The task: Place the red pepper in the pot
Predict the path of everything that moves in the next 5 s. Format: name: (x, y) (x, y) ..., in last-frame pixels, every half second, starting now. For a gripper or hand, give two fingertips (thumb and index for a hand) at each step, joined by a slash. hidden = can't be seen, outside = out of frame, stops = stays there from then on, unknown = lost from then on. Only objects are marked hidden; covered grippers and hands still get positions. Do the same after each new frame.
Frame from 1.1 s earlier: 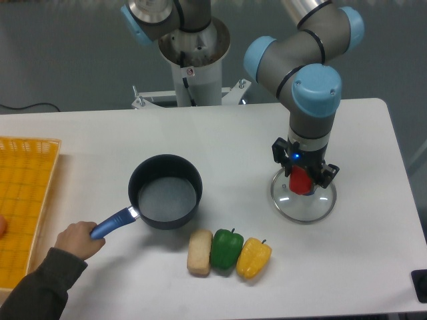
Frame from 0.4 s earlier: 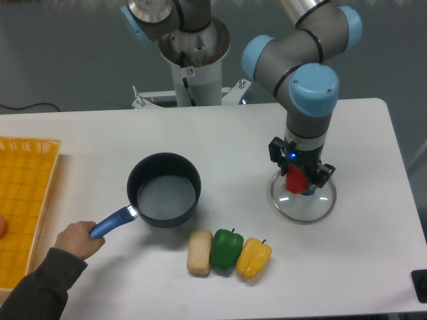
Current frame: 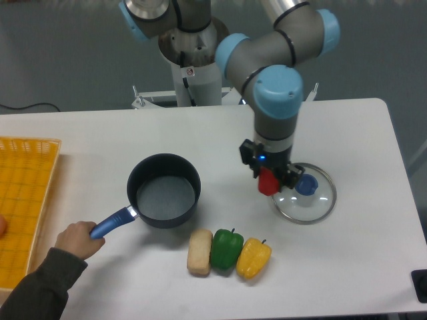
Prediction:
red pepper: (268, 181) (221, 185) (182, 187) (171, 187) (170, 193) (170, 206) (178, 207) (187, 205) (192, 201) (198, 196) (206, 189)
dark pot with blue handle: (159, 193) (160, 194) (160, 195) (161, 196) (162, 197) (163, 199) (163, 199) (165, 197) (171, 194) (177, 192) (185, 186)
human hand: (104, 241)/(94, 226) (104, 241)/(94, 226) (104, 241)/(94, 226) (105, 242)/(95, 227) (105, 242)/(96, 227) (105, 243)/(96, 228) (107, 243)/(98, 228) (110, 241)/(101, 226) (118, 237)/(109, 223) (126, 234)/(117, 220) (146, 237)/(130, 221)
gripper: (275, 187)/(264, 180) (227, 189)/(215, 184) (185, 191)/(173, 186) (178, 190)/(166, 185) (177, 193)/(165, 188) (178, 196)/(166, 192) (176, 200)/(164, 196) (178, 196)/(163, 191) (205, 186)/(170, 173) (249, 177)/(213, 162) (292, 180)/(257, 162)

